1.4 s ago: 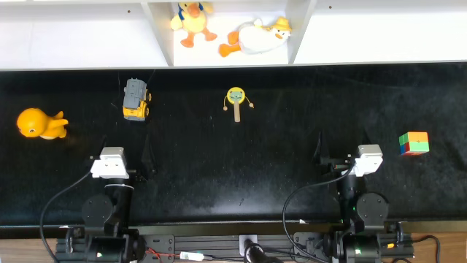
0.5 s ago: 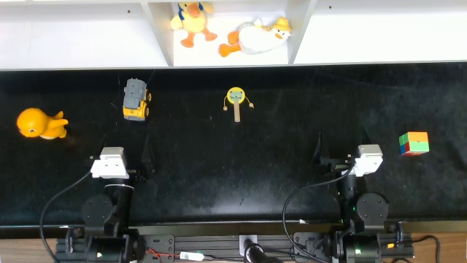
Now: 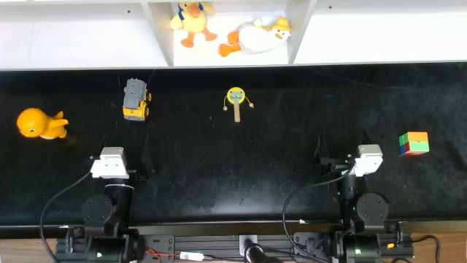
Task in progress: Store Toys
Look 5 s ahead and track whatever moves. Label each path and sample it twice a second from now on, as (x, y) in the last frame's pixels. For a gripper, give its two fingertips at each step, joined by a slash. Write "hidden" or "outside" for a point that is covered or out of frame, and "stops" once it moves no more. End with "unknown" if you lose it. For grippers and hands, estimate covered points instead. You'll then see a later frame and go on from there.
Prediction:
orange dinosaur toy: (41, 124) (41, 124) (41, 124) (41, 124) (41, 123) (41, 124) (44, 128) (46, 125) (42, 93) (37, 61) (39, 53)
robot's left gripper: (108, 135)/(147, 135) (99, 152)/(138, 147) (50, 136)/(90, 129) (17, 153)/(60, 145) (5, 143)/(45, 136) (8, 126)/(47, 123) (28, 124)/(38, 123) (36, 124)/(43, 122) (20, 80)/(26, 79) (23, 59)/(28, 58) (24, 49)/(29, 48)

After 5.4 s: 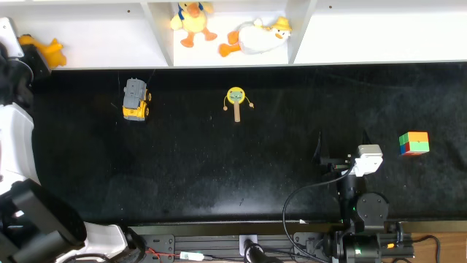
yellow and grey toy truck: (136, 100) (136, 100) (136, 100) (136, 100) (136, 100) (136, 100) (136, 100) (136, 100) (135, 99) (131, 102) (126, 101)
robot's left gripper: (27, 49)/(32, 48) (32, 41)/(37, 39) (25, 40)/(47, 35) (19, 43)/(57, 34) (24, 60)/(61, 49) (55, 94)/(93, 85) (111, 105)/(146, 103) (117, 100)/(148, 99) (125, 100)/(142, 99) (124, 105)/(140, 104) (114, 104)/(132, 103)

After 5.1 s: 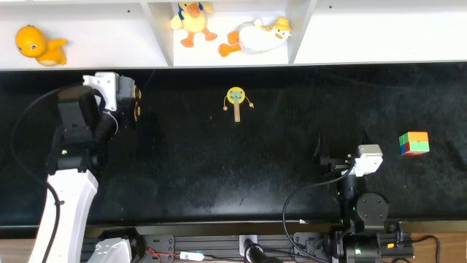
yellow and grey toy truck: (125, 99) (122, 56) (125, 45) stops
robot's left gripper: (113, 100)/(132, 100) (111, 56)/(129, 56) (108, 43)/(140, 43) (97, 72)/(135, 70) (91, 122)/(133, 120) (97, 136)/(138, 135) stops
robot's right gripper: (323, 131)/(364, 130) (323, 131)/(364, 130) (323, 131)/(364, 130) (323, 131)/(364, 130) (323, 131)/(364, 130) (323, 131)/(364, 130) (323, 131)/(364, 130) (331, 130)/(372, 132) (313, 134)/(352, 133) (245, 112)/(281, 106) (231, 123)/(265, 121)

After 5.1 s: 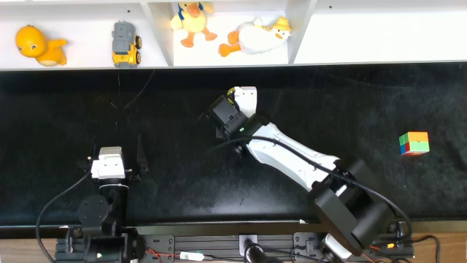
yellow rattle drum: (236, 102) (236, 102) (236, 102) (286, 113) (319, 98) (327, 45) (322, 33) stops
robot's right gripper: (230, 122)/(264, 120) (228, 118)/(258, 117) (239, 116)/(245, 116) (263, 117)/(267, 118) (331, 135)/(335, 136) (334, 67)/(338, 66) (321, 47)/(329, 45) (318, 71)/(347, 64) (328, 129)/(370, 121) (330, 135)/(371, 129) (388, 144)/(431, 147)

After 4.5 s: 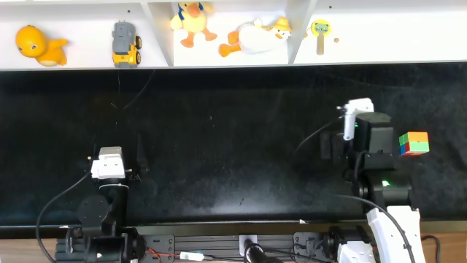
multicoloured puzzle cube: (414, 143) (414, 143) (414, 143) (414, 141) (416, 136) (417, 132) (431, 88) (426, 50) (422, 41) (421, 39) (419, 37)
robot's right gripper: (330, 135)/(371, 129) (388, 144)/(431, 147) (405, 142)/(446, 144) (399, 145)/(436, 147) (405, 148)/(424, 149) (408, 140)/(427, 142) (428, 90)/(449, 94) (417, 54)/(437, 57) (409, 38)/(444, 41) (396, 59)/(435, 63) (347, 112)/(385, 117)

